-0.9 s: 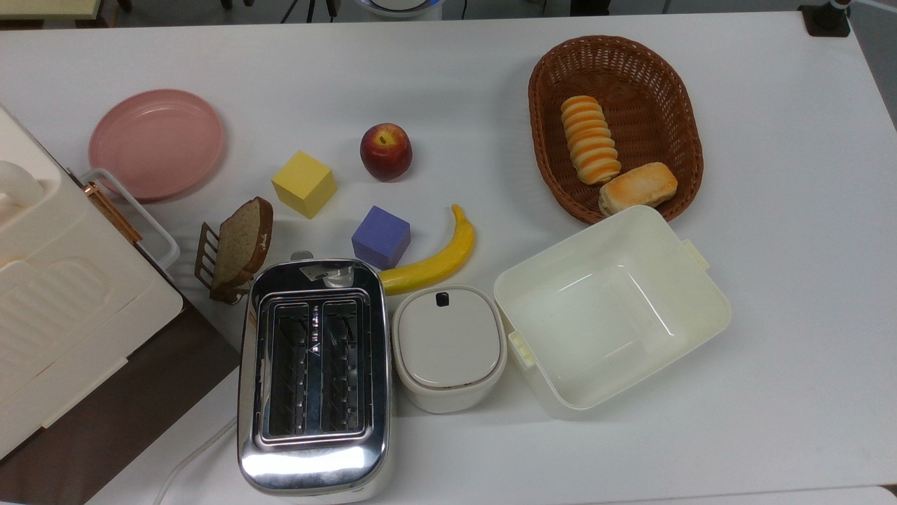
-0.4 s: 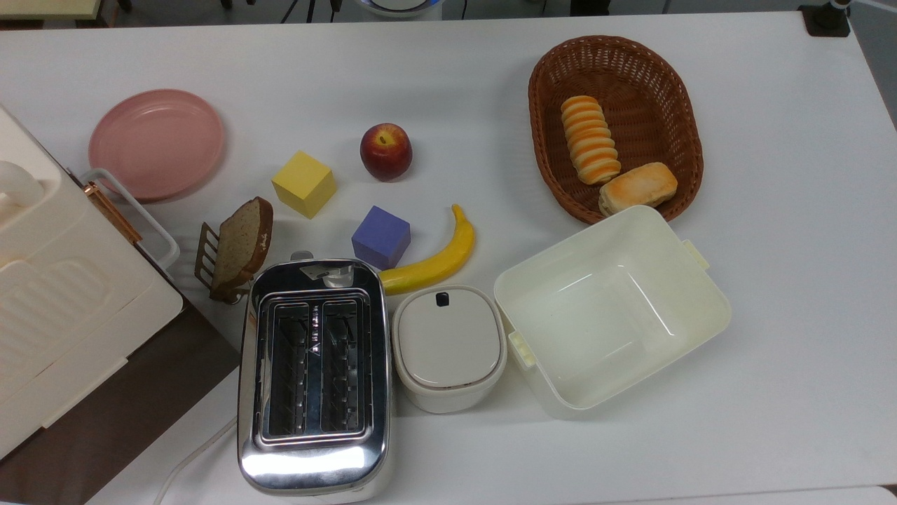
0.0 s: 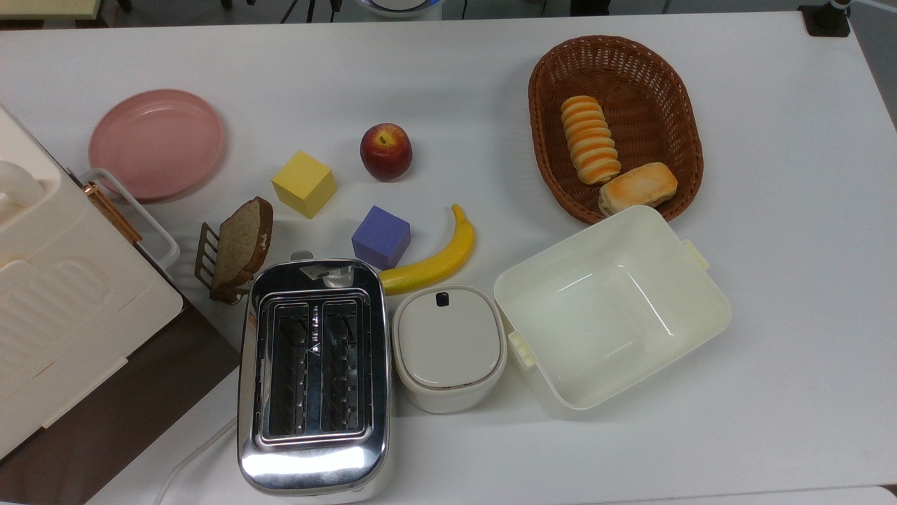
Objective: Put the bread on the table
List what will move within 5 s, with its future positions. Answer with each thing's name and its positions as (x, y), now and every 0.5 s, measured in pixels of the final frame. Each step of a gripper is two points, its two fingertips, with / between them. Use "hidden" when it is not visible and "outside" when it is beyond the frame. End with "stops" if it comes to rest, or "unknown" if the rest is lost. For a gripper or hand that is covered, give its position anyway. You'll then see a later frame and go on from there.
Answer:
gripper: outside/(332, 6) (254, 0)/(332, 7) (254, 0)/(332, 8) (256, 1)/(334, 8) (384, 34)/(462, 35) (531, 60)/(598, 54) (544, 114)/(602, 113) (553, 131)/(608, 132) (559, 131)/(614, 134) (552, 141)/(605, 144) (568, 149)/(582, 150)

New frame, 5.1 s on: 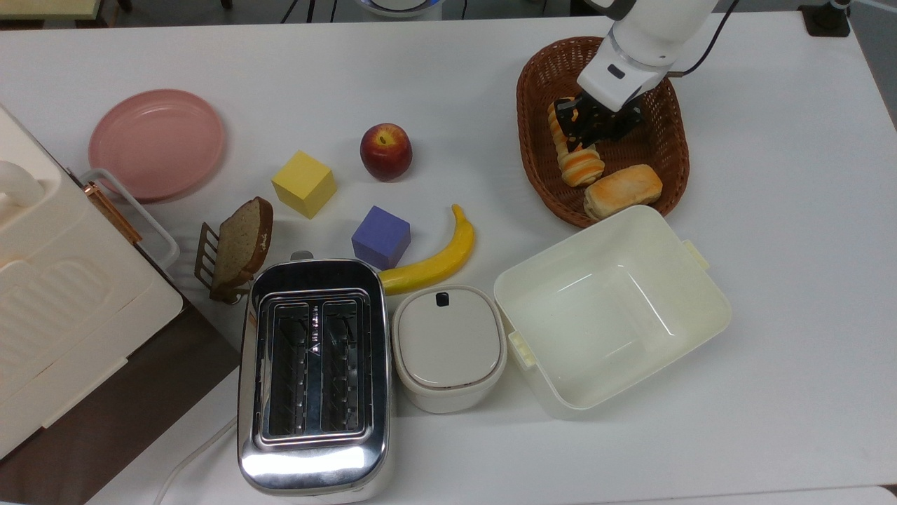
long striped bread roll: (575, 142) (583, 144) (588, 136) (480, 160) (441, 168) (456, 165) (473, 203) (501, 223) stops
gripper: (571, 150)/(578, 150) (578, 152)/(584, 152) (592, 136)/(598, 137) (475, 170)/(482, 173) (424, 171)/(431, 174) (448, 169)/(455, 171) (449, 164)/(478, 173) (438, 152)/(502, 170) (384, 108)/(453, 134) outside outside

